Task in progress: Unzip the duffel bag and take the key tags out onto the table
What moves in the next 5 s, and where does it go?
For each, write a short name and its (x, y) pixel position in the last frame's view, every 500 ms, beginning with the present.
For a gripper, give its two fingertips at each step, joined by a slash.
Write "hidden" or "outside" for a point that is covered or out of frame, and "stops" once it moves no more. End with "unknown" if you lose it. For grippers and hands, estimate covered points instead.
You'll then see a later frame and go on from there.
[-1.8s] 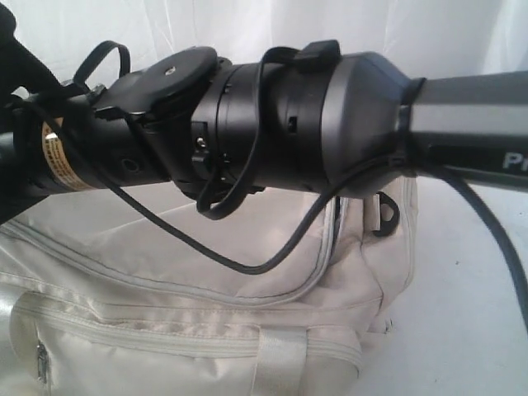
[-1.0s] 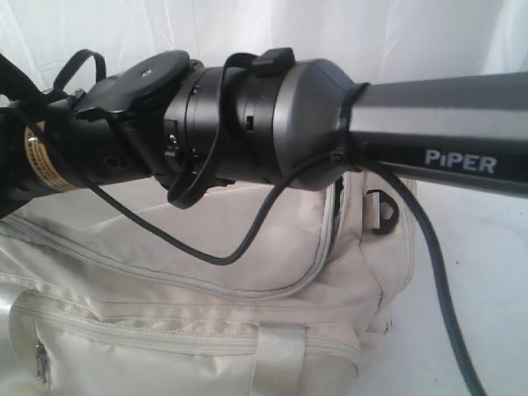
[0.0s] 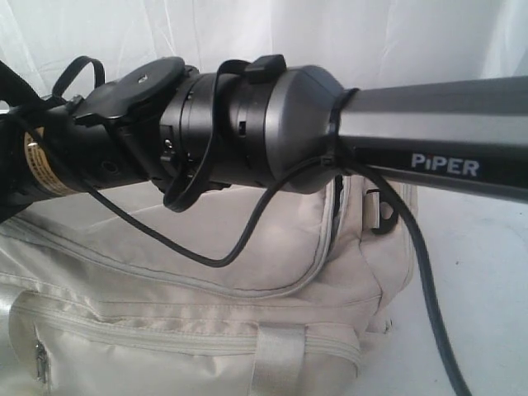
robot's left gripper: outside outside outside outside outside outside outside outside/(1, 216) outside/(6, 178) outside/(47, 195) outside/(52, 185)
robot's right gripper: outside (0, 127)/(0, 127) outside outside outside outside outside outside outside outside outside

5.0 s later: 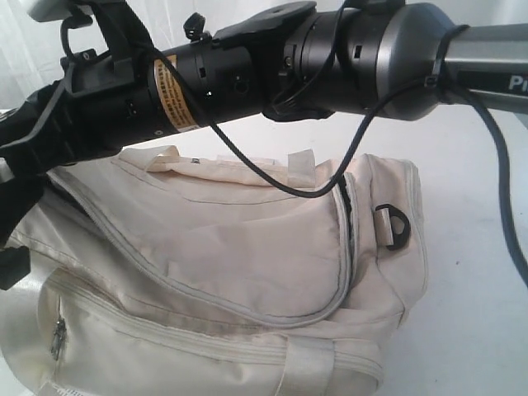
cream duffel bag: (202, 275) (202, 273) (202, 271) (199, 269) (197, 268) (202, 259) (209, 240) (213, 233) (204, 242) (195, 263) (191, 275)
robot's left gripper: outside/(52, 185) (3, 183)/(57, 181) (21, 177)/(31, 175) (13, 175)/(23, 173) (11, 173)/(21, 172) (29, 170)/(39, 169) (0, 154)/(4, 154) outside/(2, 181) outside/(5, 177) outside/(8, 165) outside/(18, 198)
robot's right gripper: outside outside outside outside/(5, 111) (29, 108)/(38, 107) (50, 85)/(57, 85) (184, 61)/(191, 63) (136, 46)/(142, 49) (114, 84)/(118, 87) (35, 100)/(42, 102) outside

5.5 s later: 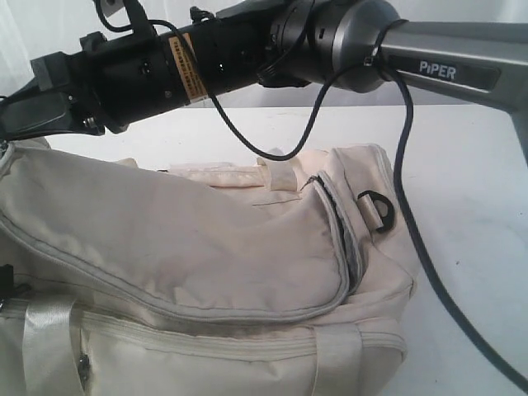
robot's left gripper: outside/(4, 201) outside outside outside outside outside outside outside outside outside outside
robot's right gripper: outside (20, 93)/(27, 97) (109, 76)/(141, 95) (62, 93)/(91, 80) (93, 174)/(114, 156) (101, 307)/(114, 269) (112, 309)/(113, 302) (131, 214)/(133, 210) (150, 182)/(153, 179) (145, 201)/(147, 199) (134, 216)/(143, 207)

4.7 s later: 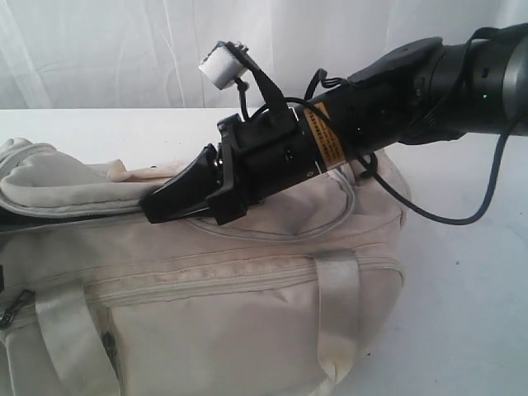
cream duffel bag: (190, 272) (190, 272) (191, 247) (191, 252) (191, 256) (191, 260) stops
robot's right gripper: (144, 209)/(146, 207) (137, 212)/(143, 205) (179, 76)/(180, 75) (206, 95)/(208, 95) (148, 78)/(192, 76) (144, 164)/(145, 163) (183, 201)/(185, 201) (291, 126)/(292, 126) (206, 74)/(208, 72) (232, 192)/(257, 150) (259, 206)/(266, 190)

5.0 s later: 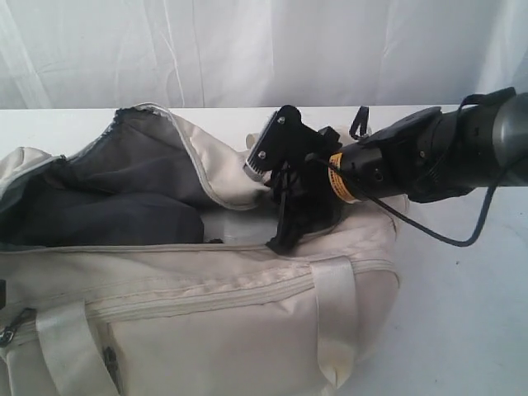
cream duffel bag: (190, 262) (192, 256) (190, 257) (186, 263) (179, 271) stops
robot's left gripper: outside outside outside outside outside outside (11, 176)/(68, 187) (95, 225)/(147, 243) (36, 260)/(77, 268) (28, 279)/(62, 284) (27, 279)/(61, 285)
robot's right gripper: (259, 206)/(266, 190) (282, 92)/(284, 91) (246, 67)/(280, 60) (179, 265)/(190, 257) (85, 362)/(97, 346) outside/(78, 378) (121, 240)/(160, 201) (142, 216)/(184, 184) (159, 338)/(188, 304) outside/(193, 385) outside/(213, 357)

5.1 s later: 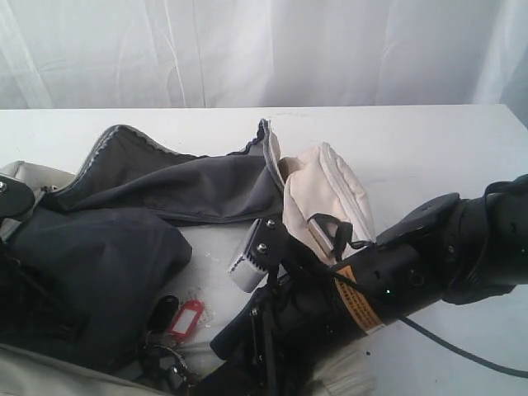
ring of colorful key tags: (167, 351) (163, 351) (163, 313) (163, 275) (235, 250) (413, 247) (507, 253) (475, 274) (443, 295) (432, 301) (436, 297)
robot's left gripper: (28, 279)/(61, 285) (41, 278)/(74, 284) (41, 279)/(74, 285) (40, 283)/(73, 288) (46, 282)/(79, 287) (81, 243)/(122, 249) outside outside outside outside outside
robot's right gripper: outside/(210, 358) outside/(185, 375) outside/(173, 374) (134, 332)/(137, 327) (232, 139)/(236, 136) outside outside (462, 232)/(466, 231) (453, 216)/(458, 215) (443, 213)/(487, 210) outside

